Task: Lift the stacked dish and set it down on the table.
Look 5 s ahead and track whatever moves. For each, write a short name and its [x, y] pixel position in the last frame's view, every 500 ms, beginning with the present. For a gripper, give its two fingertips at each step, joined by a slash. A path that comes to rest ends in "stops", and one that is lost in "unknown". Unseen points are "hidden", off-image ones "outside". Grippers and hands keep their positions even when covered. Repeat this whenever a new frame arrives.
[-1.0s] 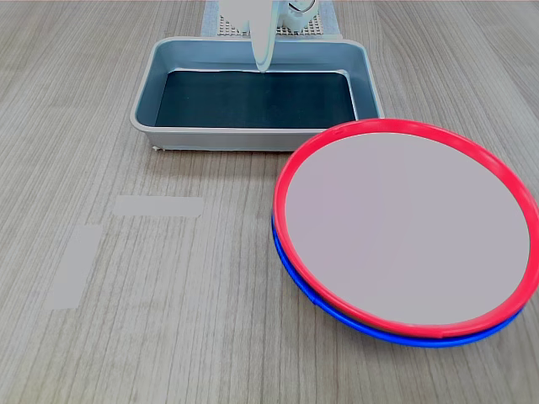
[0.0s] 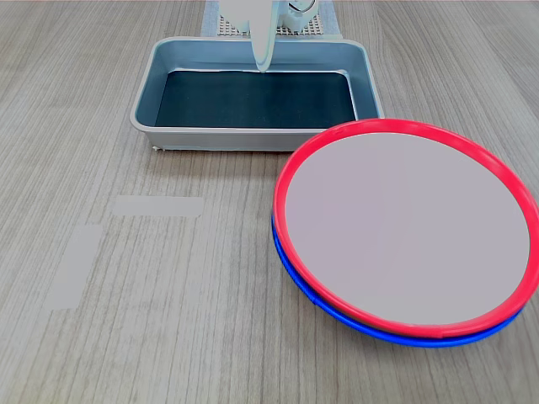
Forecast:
red-rimmed white dish: [408, 228] [408, 228] [408, 228] [408, 228] [408, 228] [410, 228] [411, 225] [382, 212] [224, 150] [132, 186] [127, 227]
white robot gripper: [263, 72]/[261, 65] [265, 72]/[263, 65] [272, 70]/[274, 63] [300, 60]/[317, 55] [330, 109]/[364, 118] [352, 143]/[394, 166] [354, 151]/[392, 170] [331, 140]/[350, 148] [220, 82]/[220, 88] [147, 114]/[138, 118] [143, 156]/[135, 161]

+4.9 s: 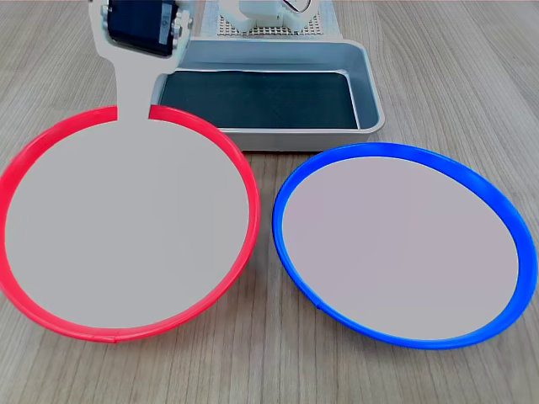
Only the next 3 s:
red-rimmed white dish: [126, 223] [130, 242] stops
white robot gripper: [141, 153]/[134, 158] [148, 165]/[141, 171] [151, 166]/[146, 173] [156, 131]/[153, 136] [209, 95]/[208, 92] [266, 77]/[266, 69] [277, 72]/[276, 64]

